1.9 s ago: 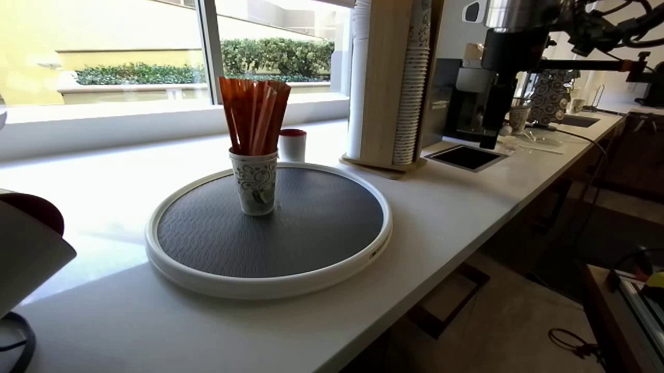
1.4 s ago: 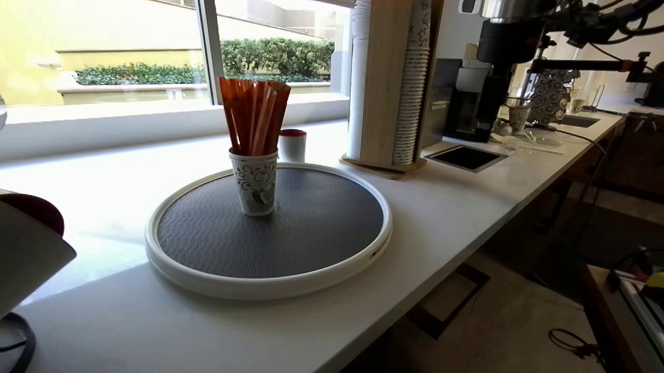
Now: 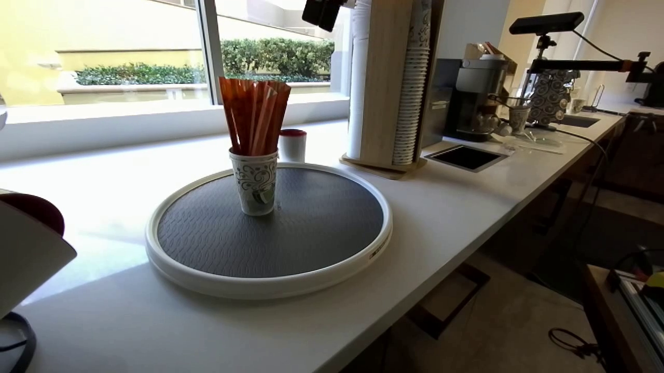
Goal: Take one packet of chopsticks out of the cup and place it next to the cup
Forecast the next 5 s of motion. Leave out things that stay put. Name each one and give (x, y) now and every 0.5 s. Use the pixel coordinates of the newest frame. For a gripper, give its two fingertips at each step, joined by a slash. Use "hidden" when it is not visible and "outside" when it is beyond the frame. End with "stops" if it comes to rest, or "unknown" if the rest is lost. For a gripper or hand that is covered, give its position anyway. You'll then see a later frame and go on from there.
red chopstick packet: (267, 147) (267, 147) (267, 147) (267, 147) (267, 147) (267, 147) (267, 147) (267, 147) (267, 147) (264, 138) (257, 111)
gripper: (325, 29)/(311, 24) (321, 32)/(312, 30) (305, 36)/(307, 33) (287, 50)/(301, 56) (278, 68)/(287, 75) (273, 74)/(281, 81) (274, 81)/(281, 87) (276, 86)/(282, 91) (275, 95)/(279, 98) (274, 89)/(275, 90) (265, 53)/(266, 54)

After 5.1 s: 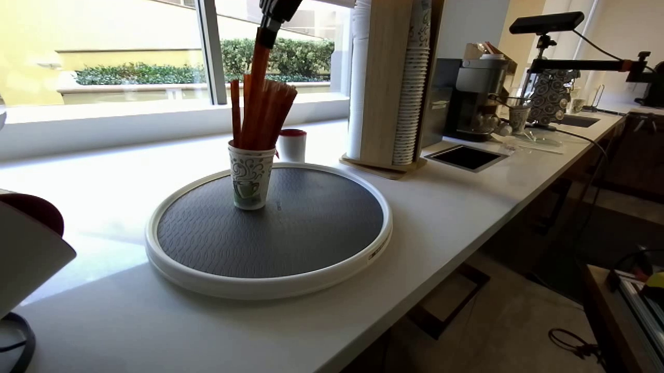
red chopstick packet: (255, 104) (255, 100) (254, 98) (251, 101) (248, 96) (242, 82) (228, 53) (249, 52) (303, 104) (326, 145) (335, 177)
gripper: (264, 45)/(265, 46) (263, 37)/(264, 38) (262, 39)/(263, 40) (259, 42)/(260, 43) (259, 42)/(260, 43) (252, 17)/(252, 18) outside outside (329, 34)/(328, 32) (365, 120)/(364, 118) (374, 139)/(372, 137)

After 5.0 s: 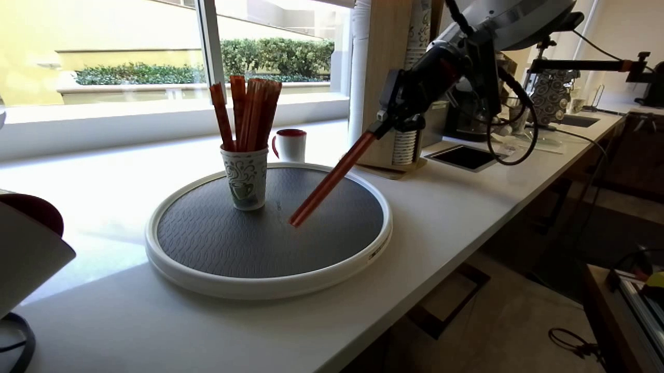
red chopstick packet: (335, 177) (315, 167) (309, 191) (307, 198) (308, 200) (310, 201) (311, 203) (314, 213) (316, 224) stops
gripper: (374, 139)/(372, 137) (359, 132)/(357, 129) (351, 157)/(349, 155) (347, 161)/(346, 159) (348, 163)/(344, 157) (350, 168)/(343, 158) (355, 172)/(345, 159) (365, 187)/(351, 171) (375, 195)/(356, 176) (378, 180)/(356, 166) (384, 125)/(364, 120)

